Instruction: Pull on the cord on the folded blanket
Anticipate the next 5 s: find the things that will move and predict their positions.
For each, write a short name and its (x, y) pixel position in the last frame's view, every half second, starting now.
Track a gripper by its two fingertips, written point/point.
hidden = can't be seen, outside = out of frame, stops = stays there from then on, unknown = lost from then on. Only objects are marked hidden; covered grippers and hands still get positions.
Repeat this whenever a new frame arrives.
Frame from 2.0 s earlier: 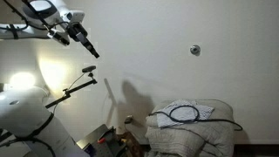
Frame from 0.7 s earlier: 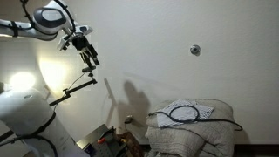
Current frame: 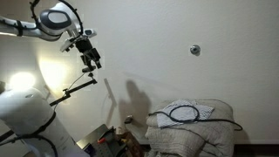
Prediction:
gripper: (101, 68)/(93, 71) (101, 73)/(90, 77) (105, 74)/(92, 80) (111, 75)/(96, 82) (119, 79)/(106, 86) (120, 80)/(107, 87) (125, 90)/(113, 97) (130, 98)/(119, 105) (131, 99)/(120, 106) (134, 103)/(125, 110) (139, 106)/(131, 114)

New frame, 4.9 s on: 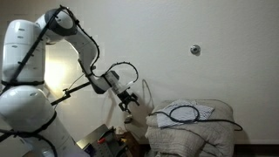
gripper: (138, 106)/(131, 113) (139, 108)/(131, 115) (143, 110)/(135, 117) (150, 110)/(143, 117) (153, 113)/(146, 120) (152, 114)/(149, 117) (151, 113)/(149, 114) (149, 103)/(148, 105) (151, 105)/(149, 107) (148, 107)/(146, 109) (137, 104)/(136, 106)

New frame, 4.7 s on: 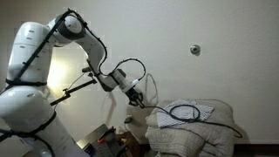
black cord: (191, 119) (185, 117) (180, 114) (187, 114) (194, 117) (198, 120) (200, 126) (201, 130) (200, 133) (190, 128) (184, 125)
gripper: (144, 107)/(143, 108) (136, 104)/(134, 105) (138, 101)/(137, 102) (145, 95)/(144, 97) (149, 96)/(148, 98) (151, 98)/(150, 101) (154, 102)/(153, 104) (158, 104)/(157, 106) (157, 106)/(155, 107) (151, 100)/(149, 101) (142, 96)/(140, 97)

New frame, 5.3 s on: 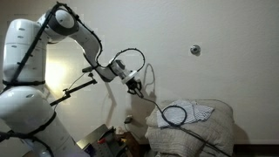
gripper: (142, 95)/(140, 97) (147, 95)/(140, 101) (152, 95)/(143, 103) (159, 99)/(148, 108) (160, 99)/(149, 111) (166, 105)/(155, 115) (166, 111)/(156, 120) (158, 114)/(148, 121) (161, 113)/(151, 120) (165, 115)/(155, 121) (163, 119)/(160, 122)

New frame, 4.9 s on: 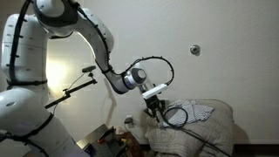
gripper: (164, 119)/(159, 122) (164, 118)/(158, 122) (163, 118)/(158, 122) (163, 116)/(159, 119) (163, 116)/(159, 119) (164, 115)/(160, 119) (164, 115)/(161, 118) (165, 115)/(162, 118) (165, 114)/(163, 116) (163, 113)/(162, 114) (159, 119)/(158, 119)

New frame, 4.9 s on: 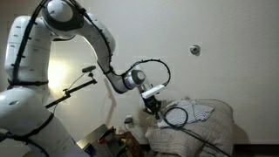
gripper: (159, 118)/(158, 119) (159, 120)/(158, 121) (162, 119)/(161, 120) (165, 119)/(164, 119) (165, 119)/(164, 120) (166, 119)/(165, 120) (168, 119)/(167, 120) (168, 120)/(167, 120) (170, 118)/(169, 119) (171, 117)/(170, 118) (173, 115)/(172, 116)

